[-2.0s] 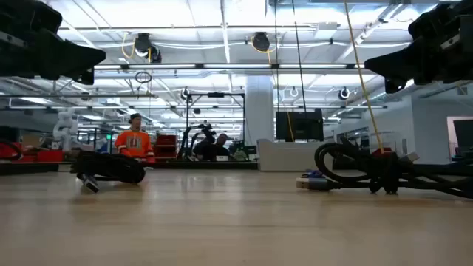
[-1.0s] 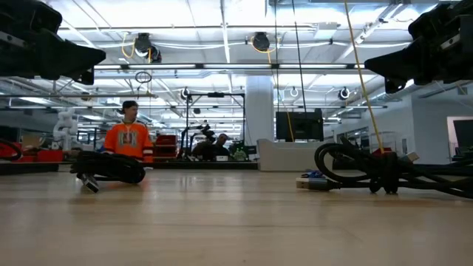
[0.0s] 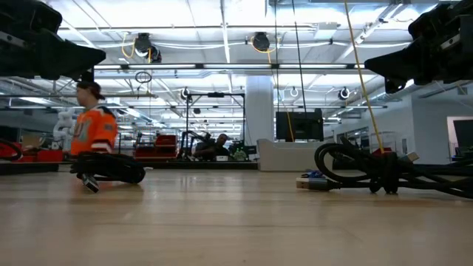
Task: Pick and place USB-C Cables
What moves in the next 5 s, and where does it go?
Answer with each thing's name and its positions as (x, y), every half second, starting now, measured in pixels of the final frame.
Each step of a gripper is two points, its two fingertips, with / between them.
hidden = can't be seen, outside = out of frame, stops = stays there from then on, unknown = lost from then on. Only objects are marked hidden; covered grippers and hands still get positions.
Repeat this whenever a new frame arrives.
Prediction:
robot's left gripper: (102, 55)/(101, 54) (103, 55)/(102, 55) (106, 40)/(105, 39) outside outside outside outside outside outside outside outside
robot's right gripper: (370, 71)/(370, 71) (370, 71)/(370, 71) (370, 71)/(370, 71) (370, 67)/(370, 67) (369, 61)/(369, 61) (369, 61)/(369, 61) (375, 23)/(375, 23) outside outside outside outside

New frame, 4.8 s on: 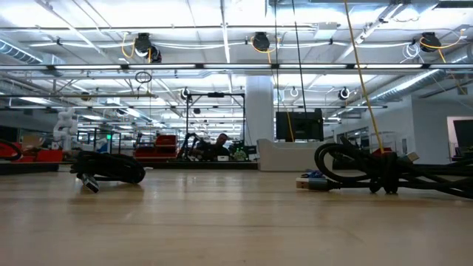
tightly coiled black USB cable: (108, 170) (108, 170) (108, 170) (108, 170) (108, 170) (108, 170) (108, 170) (108, 170) (106, 170) (116, 169) (131, 157)
robot's left gripper: outside outside outside outside (154, 14)/(152, 13) (121, 92)/(119, 92) (107, 125)/(88, 121) (115, 153)/(68, 154) (106, 176)/(63, 183) (110, 176)/(92, 180) (117, 171)/(106, 174)

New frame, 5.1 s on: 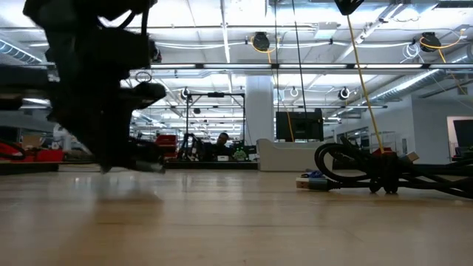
tightly coiled black USB cable: (134, 154) (198, 95) (231, 49) (252, 25) (260, 20) (266, 25) (272, 26) (275, 28) (276, 30) (278, 38) (274, 53)
robot's left gripper: (125, 163)/(114, 166) (195, 100)/(188, 102) (233, 46)/(230, 46) (255, 25)/(253, 25) (262, 11)/(259, 11) (270, 24)/(267, 24) (274, 27)/(271, 27) (276, 24)/(274, 24) (278, 27)/(274, 26) (237, 19)/(235, 16) (199, 57)/(194, 56)
robot's right gripper: outside outside (306, 20)/(306, 20) (302, 26)/(302, 26) (302, 23)/(302, 23) (295, 31)/(287, 28) (285, 30)/(277, 24) (285, 23)/(281, 21) (284, 23)/(281, 21) (286, 35)/(283, 33) (279, 50)/(278, 48)

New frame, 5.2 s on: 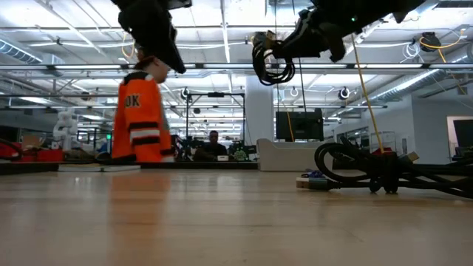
tightly coiled black USB cable: (272, 58) (267, 32) (283, 33) (284, 77) (285, 121) (291, 141) (297, 153) (301, 154) hidden hidden hidden
robot's left gripper: (186, 71)/(184, 70) (183, 38)/(183, 36) (188, 30)/(188, 27) (190, 25)/(190, 22) (192, 21)/(192, 18) (192, 21)/(192, 18) (191, 23)/(191, 20) (191, 23)/(191, 20) (191, 23)/(191, 20) (191, 24)/(191, 20) (190, 17)/(189, 12)
robot's right gripper: (277, 53)/(276, 51) (269, 22)/(270, 24) (284, 26)/(284, 28) (288, 50)/(288, 51) (286, 114)/(286, 114) (293, 137)/(294, 138) (297, 144)/(298, 144) (301, 145)/(303, 144) (299, 143)/(301, 141) (290, 116)/(293, 115) (305, 74)/(306, 76)

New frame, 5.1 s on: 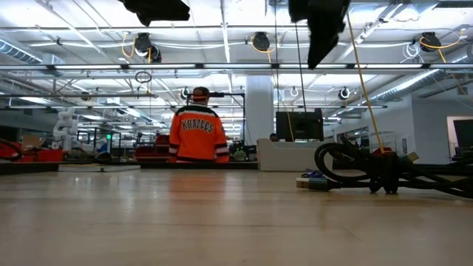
robot's left gripper: (189, 16)/(189, 10) outside outside outside outside outside outside (270, 6)/outside (265, 13)/(265, 3) stops
robot's right gripper: (311, 63)/(312, 67) (330, 15)/(328, 25) outside/(330, 5) outside outside/(357, 11) (398, 27)/(390, 42) (415, 56)/(405, 71) (407, 107)/(394, 119) (425, 142)/(411, 151) (445, 156)/(426, 163) (448, 174)/(427, 175)

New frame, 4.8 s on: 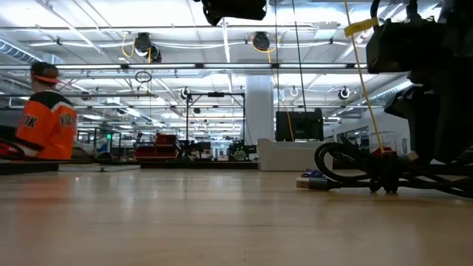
long bundled black USB cable: (392, 171) (394, 171) (392, 155) (384, 88) (378, 20) (380, 23) (354, 51) (316, 92) (294, 93) (289, 96) (292, 116)
robot's left gripper: (264, 15)/(263, 5) (264, 15)/(264, 5) (264, 15)/(263, 5) (244, 19)/(241, 11) (242, 12)/(240, 4) (242, 12)/(240, 4) (242, 12)/(240, 4) (242, 11)/(240, 4) (243, 11)/(240, 4) outside (251, 0)/outside
robot's right gripper: (440, 157)/(421, 160) (444, 180)/(430, 180) (433, 171)/(431, 172) (409, 95)/(408, 96) (398, 31)/(396, 32) (404, 26)/(403, 27) (375, 53)/(374, 54) (330, 94)/(330, 94) (303, 94)/(302, 94) (303, 95)/(302, 95) (307, 116)/(307, 116)

